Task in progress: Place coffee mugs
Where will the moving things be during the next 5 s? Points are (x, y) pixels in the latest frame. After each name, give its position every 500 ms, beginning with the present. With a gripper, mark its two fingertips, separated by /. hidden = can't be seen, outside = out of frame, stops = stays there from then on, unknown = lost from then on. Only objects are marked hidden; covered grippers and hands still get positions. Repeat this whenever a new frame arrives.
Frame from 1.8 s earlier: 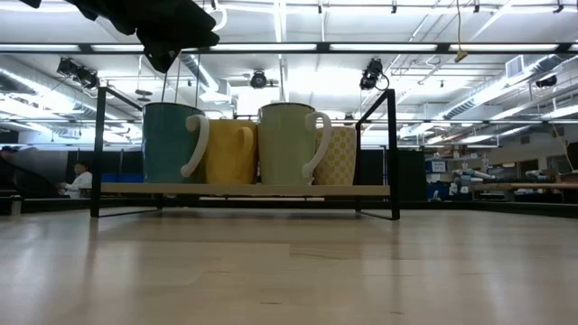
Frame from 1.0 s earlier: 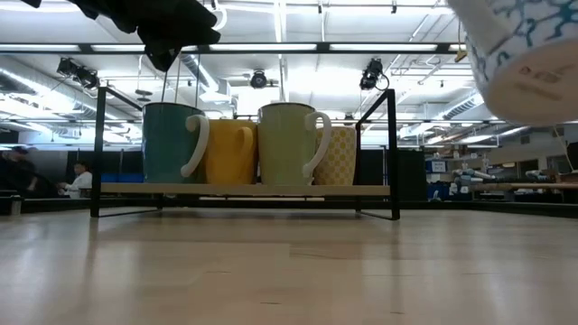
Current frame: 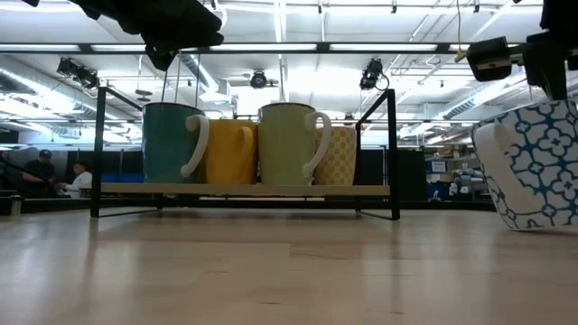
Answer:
white mug with blue pattern: (537, 165) (545, 170) (541, 170) (541, 170) (541, 170) (541, 170) (541, 170) (542, 170) (554, 168) (558, 135) (471, 55)
robot's right gripper: outside/(564, 125) outside/(566, 121) outside/(563, 108) outside/(528, 11) (575, 51)/(553, 69) (563, 112)/(558, 121) (540, 108)/(538, 118) (549, 138)/(547, 143) (569, 153)/(564, 156) (542, 142)/(539, 144) (464, 32)/(459, 36)

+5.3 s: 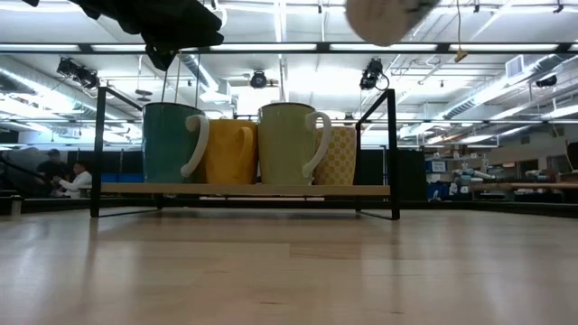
white mug with blue pattern: (394, 4) (376, 38) (358, 73) (353, 98) (351, 122) (348, 135) (345, 137) (343, 142) (343, 146) stops
robot's right gripper: outside (346, 42)/(344, 43) (345, 73)/(343, 73) (343, 77)/(341, 77) (336, 110)/(333, 111) (335, 127)/(333, 128) (334, 127)/(331, 128) (331, 127)/(327, 128) stops

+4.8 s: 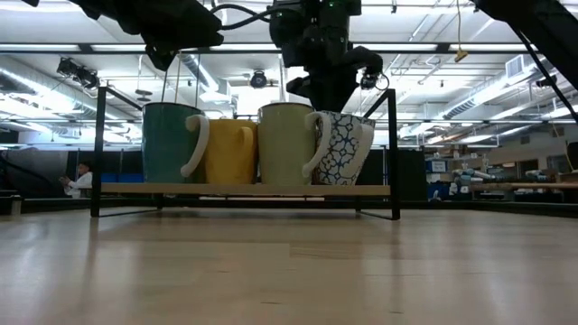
robot's left gripper: (232, 50)/(231, 40) (232, 50)/(231, 40) (232, 50)/(231, 40) (232, 50)/(231, 40) (232, 50)/(231, 40) (232, 50)/(231, 40) (249, 14)/(249, 3) outside (183, 7)/outside (171, 47)/(168, 40) (163, 69)/(159, 63)
robot's right gripper: (332, 123)/(323, 125) (330, 125)/(325, 126) (334, 124)/(331, 125) (328, 125)/(323, 126) (329, 124)/(320, 126) (333, 101)/(325, 102) (360, 33)/(354, 37) outside outside outside outside

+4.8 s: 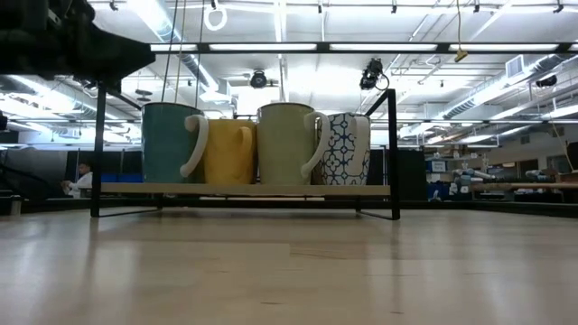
robot's left gripper: (165, 63)/(161, 57) (163, 71)/(160, 66) (163, 73)/(160, 68) (164, 76)/(161, 71) (164, 77)/(161, 72) (164, 81)/(162, 78) (164, 78)/(162, 75) (163, 58)/(161, 53) stops
robot's right gripper: outside outside outside (477, 9)/(467, 19) (450, 61)/(445, 68) (448, 85)/(443, 91) stops

